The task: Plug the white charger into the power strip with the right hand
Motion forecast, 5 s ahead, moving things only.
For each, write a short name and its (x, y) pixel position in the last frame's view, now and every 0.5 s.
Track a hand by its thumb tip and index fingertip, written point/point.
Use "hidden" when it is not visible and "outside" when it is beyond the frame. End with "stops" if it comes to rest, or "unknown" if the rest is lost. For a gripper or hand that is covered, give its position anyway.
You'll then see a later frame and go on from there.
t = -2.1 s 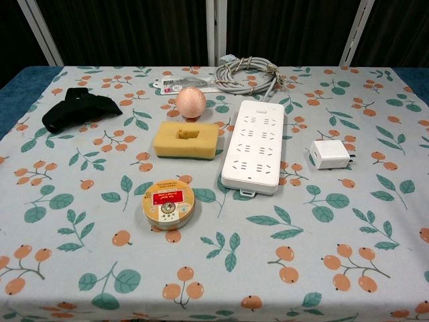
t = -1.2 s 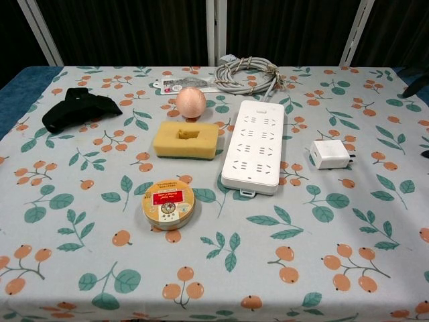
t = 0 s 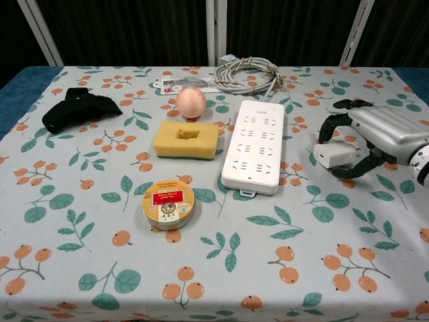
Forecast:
white charger: (334, 154) (336, 145) (334, 144) (334, 143) (334, 142) (330, 135) (321, 123) (319, 130) stops
right robot hand: (333, 172)/(321, 142) (331, 166)/(319, 144) (328, 166)/(312, 142) (347, 156)/(312, 122) (342, 159)/(317, 140) (330, 146)/(318, 132) (319, 130)/(314, 113) (314, 133)/(313, 117) (315, 133)/(312, 116) (322, 137)/(312, 114) (325, 140)/(310, 114)

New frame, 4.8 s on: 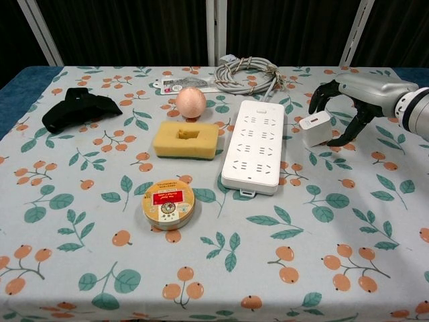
white charger: (316, 129) (316, 129) (307, 108) (291, 92) (273, 96) (264, 101) (262, 104) (261, 107) stops
right robot hand: (328, 144)/(311, 113) (322, 135)/(308, 117) (310, 113)/(303, 93) (291, 96)/(291, 76) (272, 101)/(273, 82) (263, 105)/(264, 87) (260, 108)/(261, 89) (259, 111)/(260, 92) (260, 114)/(260, 94) (262, 114)/(259, 94) (263, 112)/(257, 93)

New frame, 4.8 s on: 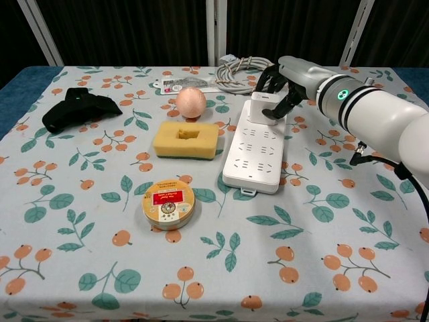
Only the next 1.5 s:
robot's right hand: (263, 97) (291, 76) outside unknown

